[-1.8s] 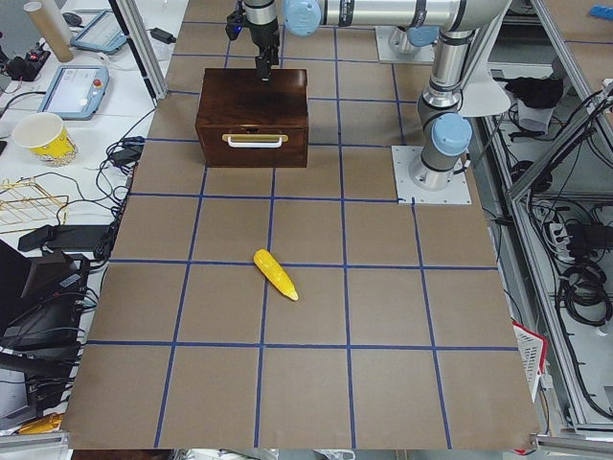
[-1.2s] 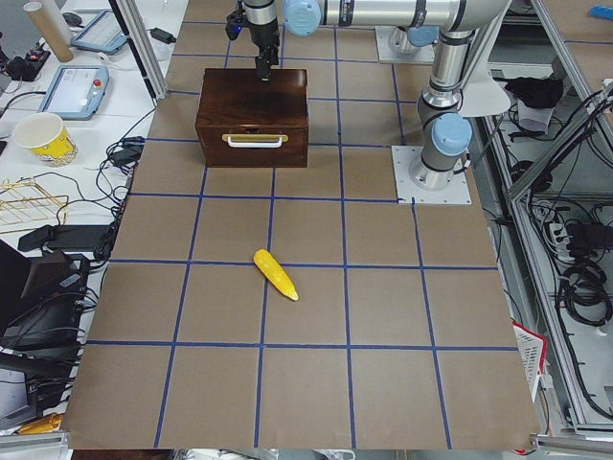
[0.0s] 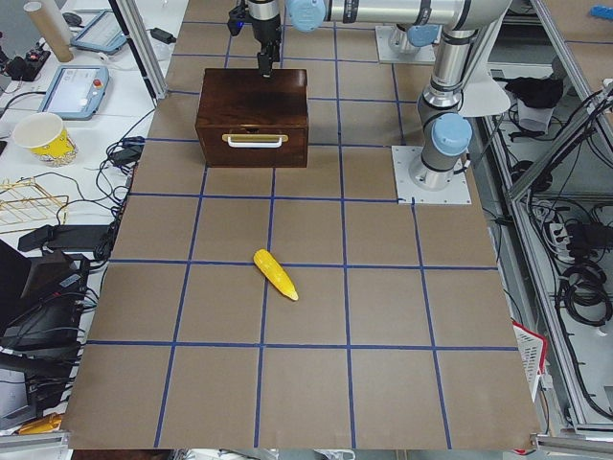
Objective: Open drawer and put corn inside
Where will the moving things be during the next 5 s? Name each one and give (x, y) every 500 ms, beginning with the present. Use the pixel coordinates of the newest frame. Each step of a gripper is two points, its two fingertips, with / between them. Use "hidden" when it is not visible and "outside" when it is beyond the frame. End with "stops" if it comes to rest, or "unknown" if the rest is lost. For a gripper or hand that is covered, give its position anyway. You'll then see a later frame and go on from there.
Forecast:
robot's left gripper: (270, 83)/(276, 63) (267, 84)/(274, 65) (261, 95)/(265, 73) (254, 122)/(258, 97) (252, 150)/(257, 123) (248, 167)/(254, 141) stops

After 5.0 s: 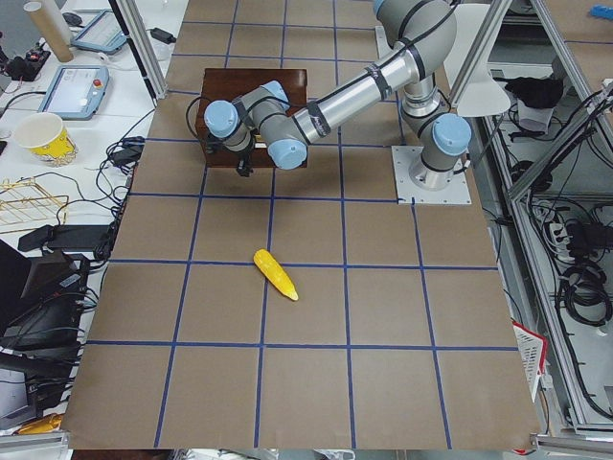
wooden drawer with white handle: (253, 123) (253, 125) (253, 127) (252, 129) (252, 131) (252, 135) (251, 139) (251, 143) (251, 147) (251, 150) (251, 153)
robot's left gripper: (251, 170)/(255, 145) (248, 173)/(252, 147) (244, 175)/(251, 150) (244, 176)/(251, 151) (244, 180)/(251, 155) (241, 183)/(249, 158) (240, 191)/(249, 166) (237, 194)/(247, 169) (238, 199)/(248, 174) (239, 203)/(249, 177) (238, 204)/(249, 179)

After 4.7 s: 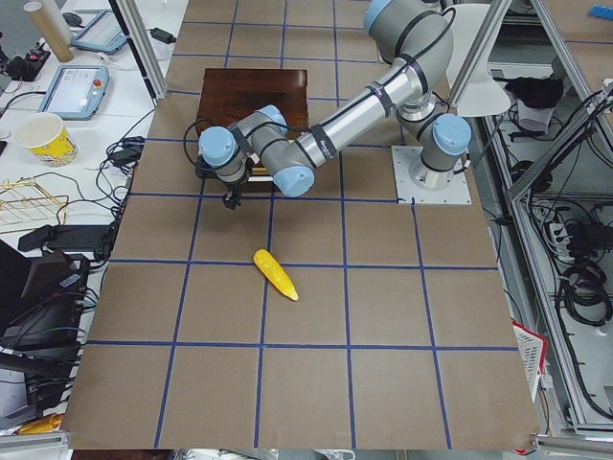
robot's left gripper: (239, 203)/(250, 178) (236, 206)/(248, 181) (234, 210)/(246, 185) (238, 207)/(249, 181) (242, 216)/(254, 189) (252, 237)/(267, 211) (256, 256)/(275, 232) (259, 268)/(280, 246) (260, 276)/(281, 255) (264, 276)/(284, 255) (269, 276)/(286, 258)

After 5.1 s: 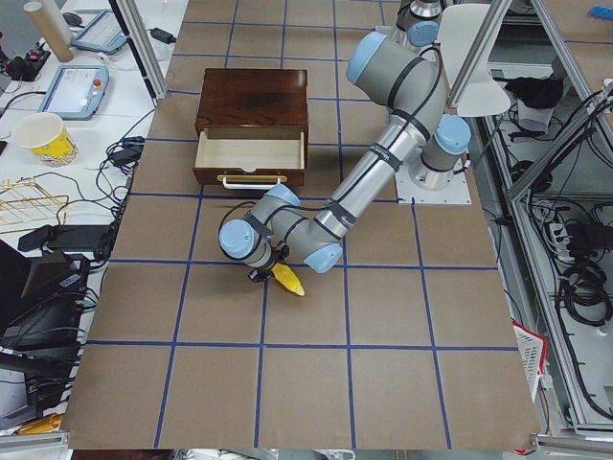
yellow corn cob: (280, 272) (273, 267) (267, 261) (260, 228) (252, 189) (245, 149) (244, 143) (246, 148) (247, 152) (247, 156) (248, 159)
robot's left gripper: (271, 275)/(285, 261) (270, 272)/(279, 263) (260, 263)/(268, 252) (254, 229)/(257, 222) (248, 186)/(250, 179) (241, 149)/(242, 142) (243, 142)/(243, 136) (243, 153)/(244, 147) (244, 156)/(244, 151) (244, 160)/(244, 143) (239, 152)/(239, 127)

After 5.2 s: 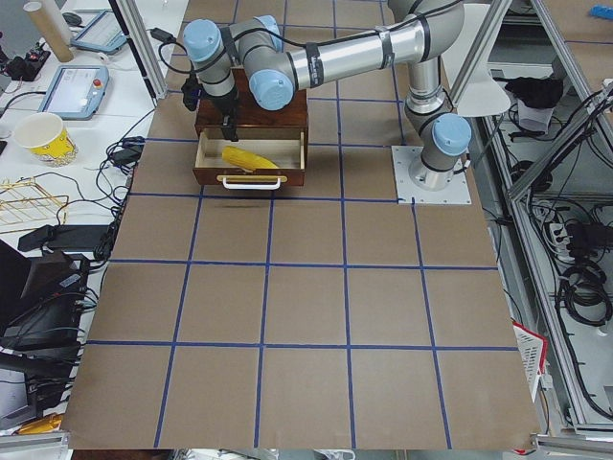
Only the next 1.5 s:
robot's left gripper: (236, 143)/(237, 117) (242, 107)/(243, 83) (259, 89)/(260, 68) (277, 88)/(277, 69)

